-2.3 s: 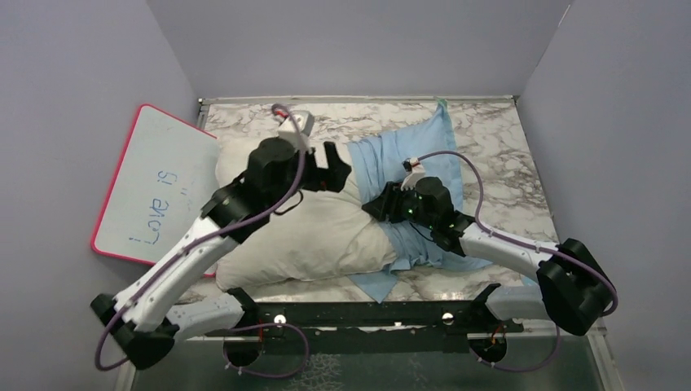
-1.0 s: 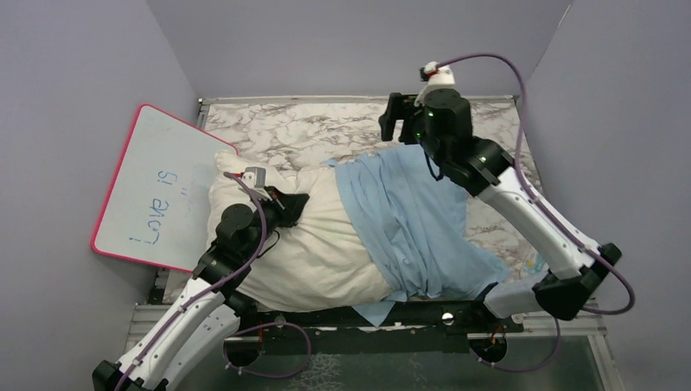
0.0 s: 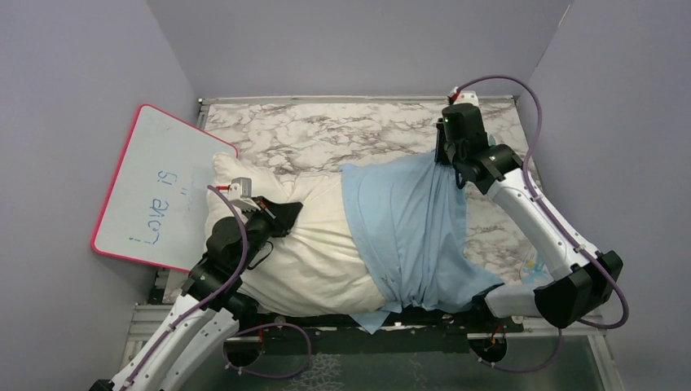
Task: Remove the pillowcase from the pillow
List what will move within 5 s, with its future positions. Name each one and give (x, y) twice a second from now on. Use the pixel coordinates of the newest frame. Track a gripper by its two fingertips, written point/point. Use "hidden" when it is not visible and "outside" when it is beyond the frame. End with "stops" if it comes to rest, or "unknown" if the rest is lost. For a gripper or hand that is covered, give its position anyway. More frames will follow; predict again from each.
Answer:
robot's left gripper: (299, 203)/(299, 203) (299, 202)/(299, 202) (300, 202)/(300, 202) (298, 203)/(298, 203) (296, 200)/(296, 200) (297, 196)/(297, 196) (294, 190)/(294, 190) (292, 190)/(292, 190) (292, 192)/(292, 192) stops
robot's right gripper: (440, 148)/(449, 148) (381, 159)/(405, 153) (411, 167)/(413, 166) (404, 164)/(423, 163) (424, 158)/(452, 156) (379, 158)/(398, 155) (406, 161)/(409, 160) (380, 166)/(406, 157) (404, 167)/(404, 167) (402, 158)/(432, 152) (453, 185)/(479, 200)

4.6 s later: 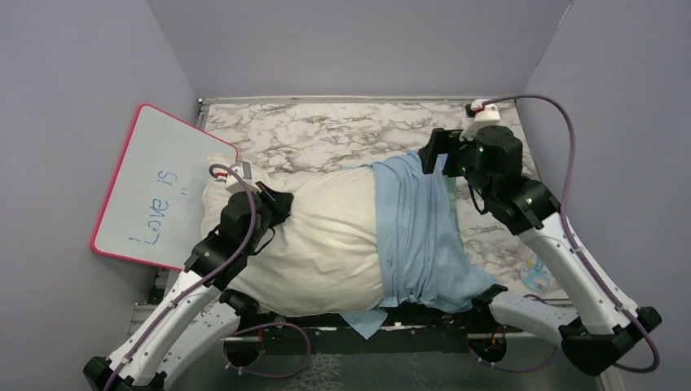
white pillow: (317, 239) (317, 239) (317, 237) (317, 235) (317, 235) (318, 236) (320, 232) (325, 222) (331, 209) (337, 195) (341, 177)
light blue pillowcase: (421, 235) (421, 233) (422, 233) (424, 232) (425, 232) (425, 232) (426, 230) (428, 227) (430, 223) (430, 219) (428, 214)
robot's left gripper: (289, 195)/(289, 195) (290, 195)/(290, 195) (291, 194)/(291, 194) (284, 190)/(313, 185) (293, 197)/(322, 196) (301, 238)/(320, 237) (309, 248)/(327, 242) (354, 201)/(354, 201) (320, 126)/(337, 128) (291, 200)/(321, 201) (309, 229)/(334, 223)
robot's right gripper: (420, 150)/(453, 148) (450, 191)/(474, 207) (440, 202)/(462, 216) (442, 203)/(467, 217) (443, 205)/(468, 220) (446, 202)/(471, 217) (449, 202)/(475, 219) (448, 202)/(473, 219) (450, 197)/(476, 214) (454, 195)/(480, 213) (450, 202)/(475, 221)

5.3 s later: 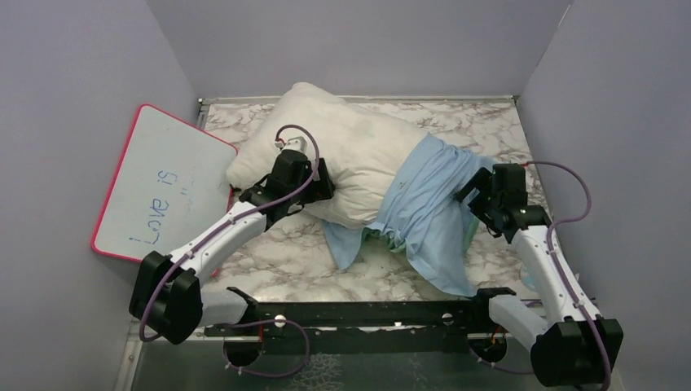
light blue pillowcase: (426, 211) (428, 211) (430, 211) (445, 205) (437, 203) (426, 204) (425, 204) (432, 204) (444, 204) (437, 207) (433, 207)
robot's left gripper: (306, 192)/(333, 187) (313, 192)/(339, 190) (328, 211)/(353, 210) (323, 187)/(350, 184) (307, 188)/(333, 183) (314, 184)/(338, 182) (324, 159)/(350, 158) (321, 151)/(347, 150) (325, 149)/(350, 147) (329, 149)/(354, 149) (332, 151)/(356, 154)
robot's right gripper: (458, 195)/(482, 216) (459, 214)/(475, 234) (476, 215)/(476, 216) (532, 191)/(532, 191) (517, 188)/(517, 188) (446, 208)/(456, 218) (447, 213)/(450, 217) (500, 206)/(500, 206) (531, 213)/(531, 213) (476, 204)/(478, 206) (444, 216)/(450, 223)

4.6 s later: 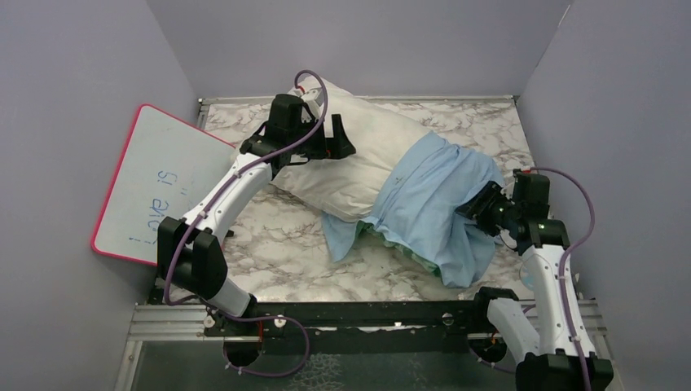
light blue pillowcase: (434, 207) (434, 207) (437, 202) (440, 197) (435, 199) (439, 198) (441, 197) (434, 199) (436, 199) (437, 193) (434, 200)
robot's left gripper: (330, 149)/(355, 150) (332, 151)/(356, 155) (351, 151)/(375, 159) (342, 155)/(366, 158) (343, 156)/(366, 159) (363, 160)/(386, 171) (342, 162)/(366, 165) (343, 163)/(366, 167) (360, 171)/(382, 184) (335, 167)/(357, 171) (331, 165)/(355, 168)
robot's right gripper: (457, 208)/(469, 218) (448, 218)/(449, 220) (494, 208)/(494, 208) (503, 201)/(503, 202) (445, 199)/(455, 211) (494, 201)/(494, 201) (516, 201)/(516, 201) (444, 202)/(459, 219) (478, 200)/(478, 200) (534, 193)/(534, 193) (452, 206)/(470, 225)

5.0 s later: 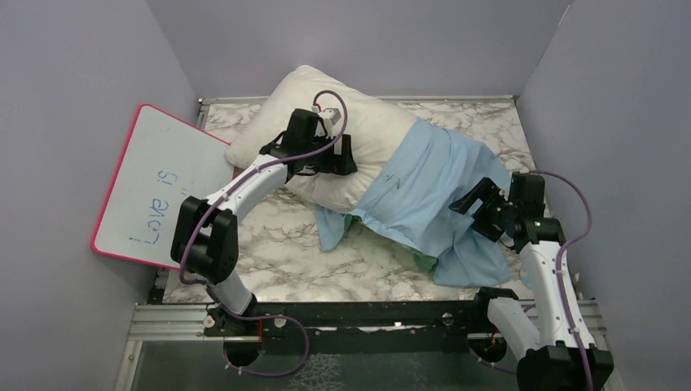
light blue pillowcase: (434, 200) (436, 200) (439, 199) (441, 197) stops
robot's left gripper: (331, 165)/(355, 168) (311, 176)/(338, 177) (319, 203)/(341, 193) (337, 200)/(356, 190) (350, 191)/(353, 190) (341, 173)/(341, 173) (331, 175)/(331, 175) stops
robot's right gripper: (452, 206)/(471, 224) (450, 212)/(466, 234) (442, 230)/(446, 257) (433, 237)/(434, 267) (433, 245)/(433, 247) (495, 211)/(495, 211) (455, 212)/(463, 225) (435, 220)/(440, 241) (425, 225)/(435, 246) (404, 228)/(412, 236) (423, 226)/(423, 226)

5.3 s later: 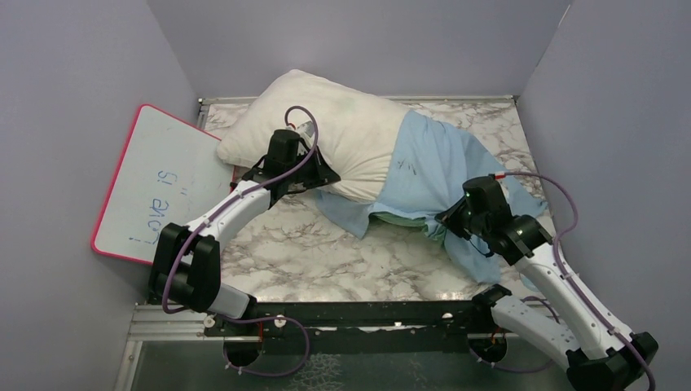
white pillow: (334, 143) (335, 143) (336, 144) (334, 146) (333, 148) (334, 147) (336, 148) (335, 153) (335, 154) (345, 156) (341, 151)
light blue pillowcase: (444, 187) (449, 186) (453, 190) (450, 200) (450, 208) (453, 214) (455, 216) (459, 216) (461, 217) (466, 223) (455, 222)
robot's left gripper: (337, 177)/(337, 177) (337, 175)/(337, 175) (337, 175)/(337, 175) (329, 178)/(329, 178) (328, 179)/(328, 179) (329, 180)/(329, 180) (329, 182)/(329, 182) (322, 148)/(346, 152) (394, 152)/(411, 163) (397, 154)/(397, 154) (380, 134)/(380, 134)
robot's right gripper: (440, 217)/(440, 217) (463, 215)/(463, 215) (492, 211)/(492, 211) (445, 208)/(468, 222) (410, 179)/(434, 188) (462, 186)/(465, 188) (459, 163)/(479, 175) (435, 154)/(444, 158) (454, 162)/(454, 162) (493, 171)/(493, 171) (491, 196)/(492, 197)

